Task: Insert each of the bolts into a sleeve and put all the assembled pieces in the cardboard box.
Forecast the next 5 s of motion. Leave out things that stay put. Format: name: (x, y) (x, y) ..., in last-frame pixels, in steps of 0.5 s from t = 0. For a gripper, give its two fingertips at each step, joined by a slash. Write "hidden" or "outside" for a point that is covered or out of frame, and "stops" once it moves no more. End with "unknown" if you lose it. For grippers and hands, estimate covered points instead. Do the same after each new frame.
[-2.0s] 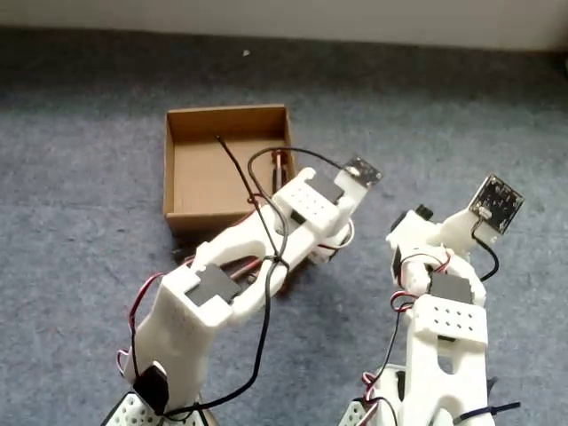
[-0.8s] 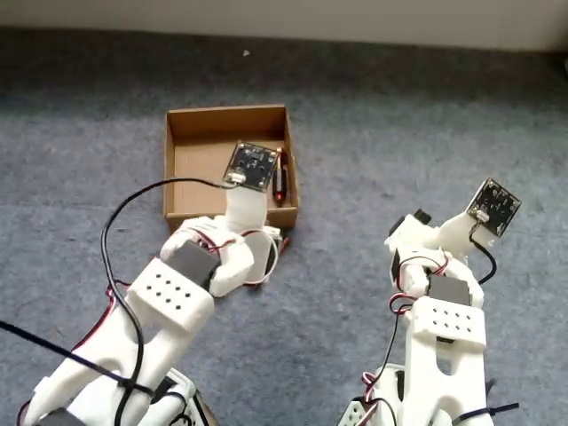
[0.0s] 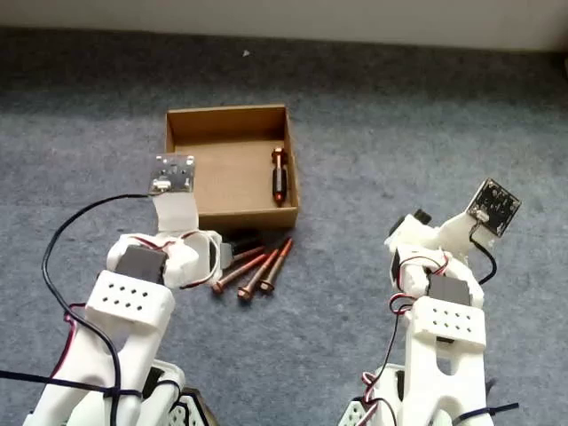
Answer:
copper bolt: (240, 272) (240, 272) (240, 272) (237, 271) (244, 268) (249, 276) (251, 281) (249, 277) (242, 268) (235, 258) (223, 240)
copper bolt: (258, 275) (258, 275) (258, 275) (259, 274) (271, 281) stops
left gripper: (201, 248)/(226, 252) (205, 247)/(226, 262) (227, 251)/(248, 273) (229, 253)/(251, 272) (237, 259)/(257, 273) (238, 254)/(259, 271) (239, 256)/(260, 274) (238, 260)/(258, 275) (233, 254)/(250, 263) (228, 248)/(243, 251) (213, 234)/(224, 228)

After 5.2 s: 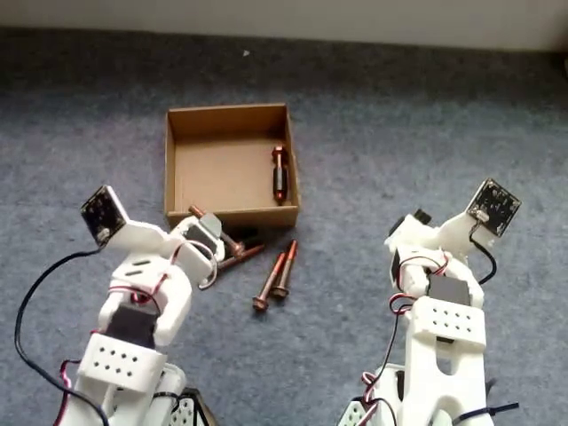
copper bolt: (217, 231) (236, 239) (251, 248) (251, 248) (251, 248) (251, 248) (252, 248) (255, 248) (250, 249) (245, 244) (237, 231)
black sleeve: (417, 223) (417, 223) (417, 223) (417, 223) (417, 223) (417, 223) (417, 223) (417, 223) (417, 223) (409, 228) (372, 234)
left gripper: (204, 225)/(213, 216) (190, 212)/(223, 188) (193, 218)/(233, 196) (203, 229)/(239, 211) (220, 239)/(259, 224) (231, 251)/(264, 233) (229, 252)/(245, 232) (230, 247)/(239, 234) (229, 242)/(239, 231) (225, 230)/(236, 220) (220, 210)/(235, 205)
right gripper: (405, 218)/(422, 232) (405, 218)/(422, 232) (405, 218)/(422, 232) (405, 218)/(422, 232) (405, 218)/(422, 232) (405, 218)/(422, 232) (405, 218)/(422, 232) (405, 218)/(422, 232) (405, 218)/(422, 232) (396, 224)/(414, 236) (360, 233)/(380, 241)

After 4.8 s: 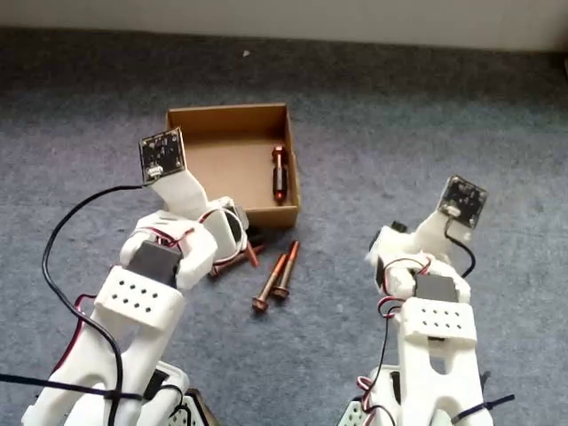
copper bolt: (241, 238) (230, 222) (220, 203) (214, 199) (224, 209) (226, 215) (233, 221) (252, 250) (283, 227) (301, 218) (299, 213)
black sleeve: (396, 235) (337, 233) (292, 253) (262, 259) (254, 249) (248, 252) (248, 254) (253, 249) (283, 227) (301, 218) (299, 212)
left gripper: (225, 219)/(238, 211) (213, 196)/(232, 196) (197, 179)/(219, 181) (189, 177)/(212, 179) (200, 185)/(223, 185) (203, 191)/(226, 190) (210, 198)/(232, 198) (221, 222)/(266, 231) (211, 214)/(257, 223) (160, 201)/(169, 202) (159, 221)/(169, 223)
right gripper: (382, 233)/(402, 243) (326, 235)/(346, 237) (280, 258)/(301, 252) (251, 265)/(270, 251) (242, 256)/(262, 240) (236, 260)/(256, 242) (235, 262)/(255, 243) (244, 256)/(265, 237) (271, 230)/(293, 221) (288, 218)/(311, 213) (286, 214)/(308, 210)

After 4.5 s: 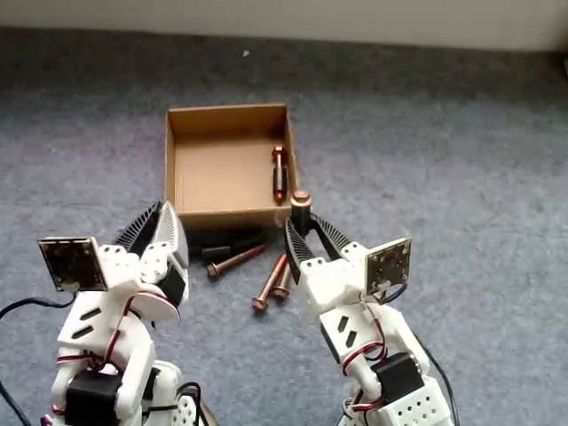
copper bolt: (301, 218) (299, 213) (296, 208) (295, 193) (294, 183) (292, 187) (290, 187) (284, 187) (283, 185) hidden hidden
black sleeve: (301, 218) (299, 212) (296, 206) (296, 187) (294, 174) (291, 180) (289, 180) (283, 181) (281, 181) hidden hidden
left gripper: (160, 201)/(169, 202) (159, 221)/(169, 223) (158, 241)/(169, 243) (158, 248)/(169, 251) stops
right gripper: (288, 218)/(311, 213) (286, 214)/(308, 210) (284, 209)/(305, 206) (284, 193)/(305, 190) (284, 182)/(304, 179) (281, 187)/(301, 184) (279, 187)/(300, 184) (272, 187)/(296, 183) (276, 185)/(303, 182) (246, 222)/(275, 219) (230, 237)/(261, 238)

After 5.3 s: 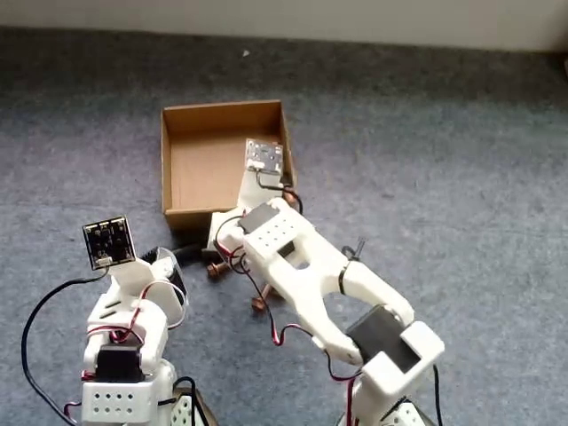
copper bolt: (236, 260) (237, 260) (239, 262) (239, 262) (242, 267) (246, 274) (248, 280) (248, 280) (248, 280) (248, 280) hidden
copper bolt: (271, 282) (272, 284) (286, 290) stops
copper bolt: hidden (289, 271) (300, 277) hidden hidden hidden (304, 279) stops
left gripper: (158, 248)/(169, 251) (158, 248)/(169, 251) (158, 248)/(169, 251) (158, 248)/(169, 251) (158, 248)/(169, 251) (158, 248)/(169, 251) (158, 248)/(169, 251) (148, 243)/(159, 247) (175, 244)/(189, 253) (213, 253)/(233, 270) (236, 260)/(258, 282)
right gripper: (227, 239)/(259, 242) (235, 243)/(267, 246) (251, 248)/(282, 249) (245, 242)/(275, 244) (248, 244)/(270, 246) (274, 232)/(291, 234) (310, 209)/(328, 210) (349, 218)/(367, 225) (353, 214)/(371, 222) (355, 212)/(373, 221) (358, 212)/(376, 221)

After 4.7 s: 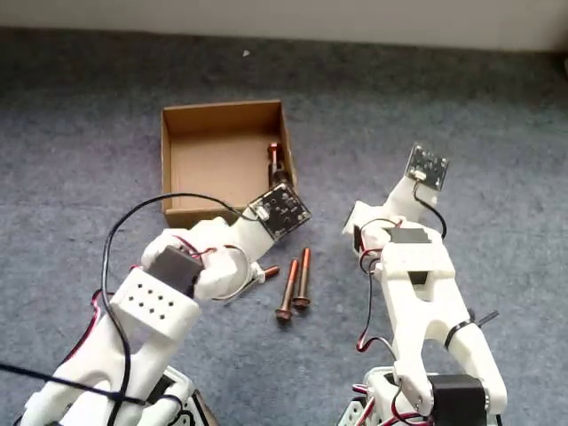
copper bolt: (248, 280) hidden hidden hidden hidden (248, 283) (236, 254) (221, 233) (215, 239) hidden hidden
left gripper: (233, 258)/(256, 280) (238, 262)/(260, 283) (243, 265)/(264, 286) (248, 268)/(268, 289) (249, 270)/(265, 285) (250, 272)/(262, 280) (233, 245)/(246, 248) (212, 223)/(227, 219) (199, 228)/(211, 219) (193, 228)/(207, 219) (191, 221)/(210, 216)
right gripper: (355, 212)/(373, 221) (361, 212)/(378, 221) (366, 212)/(384, 222) (372, 212)/(390, 222) stops

